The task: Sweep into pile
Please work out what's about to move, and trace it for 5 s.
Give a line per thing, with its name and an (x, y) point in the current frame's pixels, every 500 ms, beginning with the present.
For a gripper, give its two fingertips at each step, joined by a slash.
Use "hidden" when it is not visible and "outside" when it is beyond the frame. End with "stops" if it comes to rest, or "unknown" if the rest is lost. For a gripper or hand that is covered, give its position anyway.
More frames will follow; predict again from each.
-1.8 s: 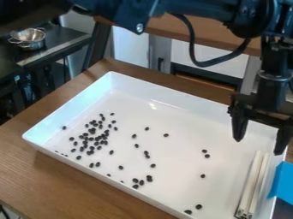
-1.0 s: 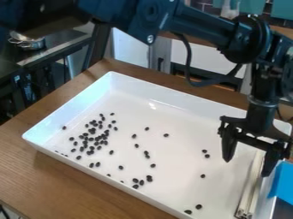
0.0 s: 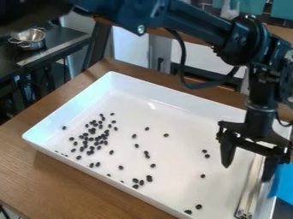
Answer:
silver aluminum bar: (252, 185) (252, 185) (243, 185) (224, 181) (178, 161) (134, 143) (90, 130) (97, 128) (138, 129) (179, 133) (207, 151)
black beans: (109, 146) (109, 146) (109, 146) (109, 146) (107, 145) (101, 144) (84, 140) (73, 138) stops
black robot gripper: (226, 167)/(265, 182) (231, 175)/(265, 187) (230, 177)/(255, 187) (218, 174)/(235, 181) (172, 154)/(188, 159) (128, 136)/(142, 141) (84, 123)/(98, 127) (91, 121)/(105, 124) (130, 124)/(145, 124) (170, 128)/(187, 126) (199, 145)/(217, 145)

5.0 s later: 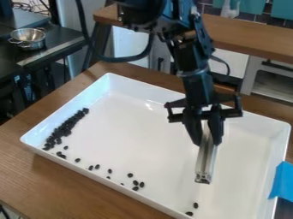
silver aluminum bar: (207, 151) (213, 182) (215, 193) (208, 195) (174, 182) (151, 166) (121, 151) (79, 135) (89, 139) (114, 148) (138, 157)
black beans: (76, 138) (76, 138) (76, 138) (75, 138) (75, 138) (73, 137) (69, 135) (62, 132) stops
black robot gripper: (199, 145)/(217, 145) (206, 177)/(225, 179) (207, 189)/(226, 192) (200, 191)/(219, 195) (167, 175)/(184, 180) (144, 159)/(160, 164) (115, 144)/(129, 149) (73, 130)/(86, 135) (83, 134)/(96, 138) (107, 141)/(121, 145) (130, 149)/(146, 152)

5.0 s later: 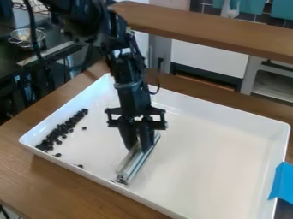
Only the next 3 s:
silver aluminum bar: (138, 157) (124, 155) (106, 149) (82, 137) (115, 139) (163, 144) (210, 149)
black robot gripper: (130, 149)/(146, 152) (116, 148)/(131, 152) (98, 143)/(112, 147) (75, 132)/(88, 137) (108, 134)/(123, 138) (156, 139)/(172, 142) (203, 144)/(222, 146)

